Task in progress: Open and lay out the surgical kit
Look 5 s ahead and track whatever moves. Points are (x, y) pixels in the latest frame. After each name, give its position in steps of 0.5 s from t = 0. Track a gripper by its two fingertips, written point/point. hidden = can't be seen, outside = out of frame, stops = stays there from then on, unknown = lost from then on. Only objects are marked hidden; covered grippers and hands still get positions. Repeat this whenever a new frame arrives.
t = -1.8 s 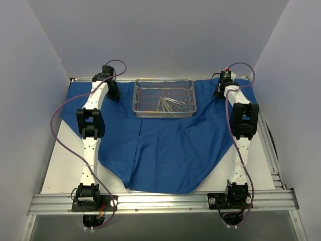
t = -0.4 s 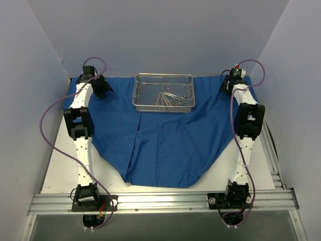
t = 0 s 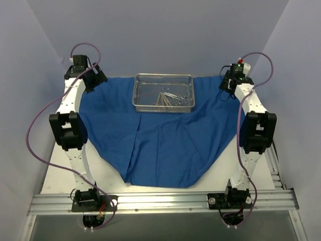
blue surgical drape: (160, 125) (160, 125) (160, 125) (160, 125) (161, 125) (165, 129) (170, 132) (172, 135) stops
left gripper: (90, 92)/(107, 80) (92, 112)/(108, 102) (94, 127)/(109, 119) (94, 127)/(109, 118) (94, 127)/(109, 118) (92, 126)/(108, 118) (91, 126)/(107, 118) (92, 126)/(107, 118) (97, 128)/(115, 120) (99, 132)/(120, 123) (99, 135)/(118, 125)
right gripper: (220, 88)/(233, 95) (196, 111)/(209, 114) (179, 128)/(190, 129) (185, 130)/(189, 130) (199, 132)/(201, 132) (238, 143)/(241, 144) (277, 154)/(280, 155) (276, 144)/(285, 148) (218, 125)/(235, 135) (217, 134)/(236, 147) (227, 134)/(245, 150)

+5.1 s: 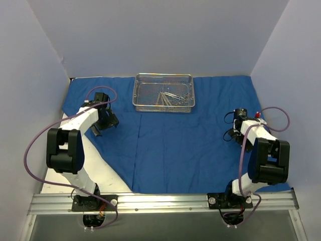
blue surgical drape: (172, 135) (172, 135) (172, 135) (172, 135) (172, 135) (170, 135) (167, 136) (162, 137) stops
left gripper: (99, 136)/(117, 125) (128, 120)/(142, 118) (138, 119)/(146, 118) (141, 120)/(145, 120) (142, 120)/(144, 120) (104, 125)/(106, 124) (57, 139)/(59, 138) (29, 166)/(34, 164) (36, 171)/(45, 165) (65, 155)/(79, 144) (70, 152)/(84, 140)
right gripper: (230, 135)/(247, 151) (210, 126)/(226, 134) (207, 127)/(224, 134) (206, 129)/(223, 135) (206, 129)/(223, 136) (204, 130)/(221, 136) (201, 131)/(218, 135) (198, 132)/(215, 136) (194, 134)/(212, 137) (181, 145)/(197, 145) (181, 151)/(197, 151)

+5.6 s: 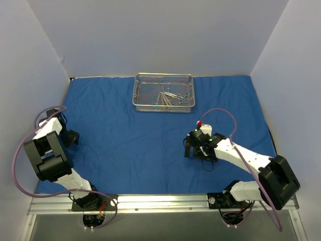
left gripper: (64, 156)/(77, 144) (82, 151)/(98, 138) (92, 148)/(110, 135) (90, 148)/(109, 134) (87, 147)/(105, 132) (85, 146)/(101, 132) (81, 148)/(96, 134) (77, 154)/(91, 141) (81, 127)/(100, 114) (107, 110)/(124, 103) (122, 104)/(136, 101)
right gripper: (187, 157)/(203, 158) (214, 144)/(229, 154) (235, 137)/(249, 155) (243, 139)/(256, 158) (243, 135)/(256, 155) (240, 130)/(254, 151) (243, 131)/(255, 149) (217, 115)/(232, 125) (194, 103)/(209, 107) (191, 104)/(205, 107) (191, 105)/(201, 106)

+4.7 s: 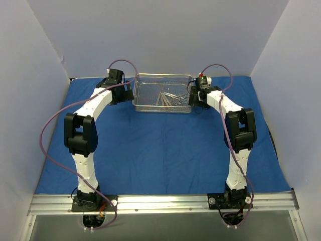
wire mesh instrument tray: (164, 93) (164, 93) (164, 93) (164, 93) (165, 93) (167, 94) (149, 101) (131, 108) (116, 113) (112, 117) (106, 122)
steel surgical scissors: (165, 100) (165, 100) (165, 100) (165, 100) (167, 100) (168, 101) (152, 108) (135, 115) (121, 121) (117, 124) (111, 130)
left gripper: (116, 104)/(132, 99) (124, 103)/(137, 101) (131, 102)/(136, 101) (133, 103)/(136, 102) (135, 103)/(138, 103) (136, 104)/(139, 103) (119, 111)/(122, 111) (102, 119)/(104, 118) (87, 125)/(89, 125) (83, 128)/(88, 126) (77, 130)/(86, 126)
right gripper: (190, 105)/(205, 107) (191, 104)/(198, 106) (191, 104)/(198, 105) (191, 104)/(195, 105) (192, 105)/(196, 105) (194, 106)/(197, 106) (177, 113)/(180, 114) (160, 121)/(163, 121) (145, 128)/(148, 128) (141, 131)/(144, 131) (135, 137)/(138, 136)

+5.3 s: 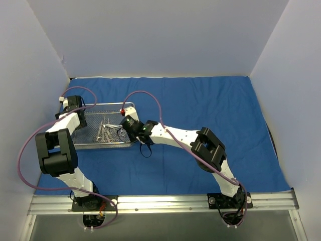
left gripper: (73, 132)/(85, 126) (73, 121)/(88, 113) (91, 122)/(108, 114) (107, 122)/(122, 117) (122, 121)/(134, 118) (126, 118)/(140, 116) (112, 123)/(128, 118) (101, 132)/(114, 127) (104, 136)/(111, 133) (106, 135)/(110, 134) (105, 132)/(108, 131)
right gripper: (132, 140)/(134, 140) (126, 147)/(137, 144) (154, 132)/(169, 130) (175, 128)/(190, 127) (191, 127)/(206, 129) (198, 127)/(213, 129) stops

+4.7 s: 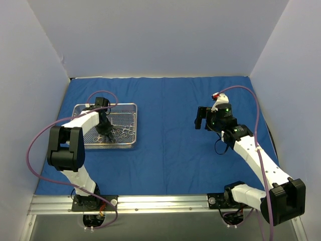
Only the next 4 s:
steel surgical scissors: (108, 135) (106, 132) (106, 123) (132, 119) (162, 117) (163, 117) stops
left gripper: (107, 135)/(109, 134) (105, 131)/(107, 130) (104, 121)/(107, 120) (131, 117)/(133, 117) (161, 115)/(163, 115) (162, 116)/(165, 116) (164, 116)/(166, 116) (161, 112)/(170, 112) (157, 108)/(173, 107)
right gripper: (197, 129)/(213, 131) (197, 129)/(213, 131) (197, 129)/(213, 131) (198, 129)/(214, 131) (199, 130)/(215, 133) (199, 132)/(214, 135) stops

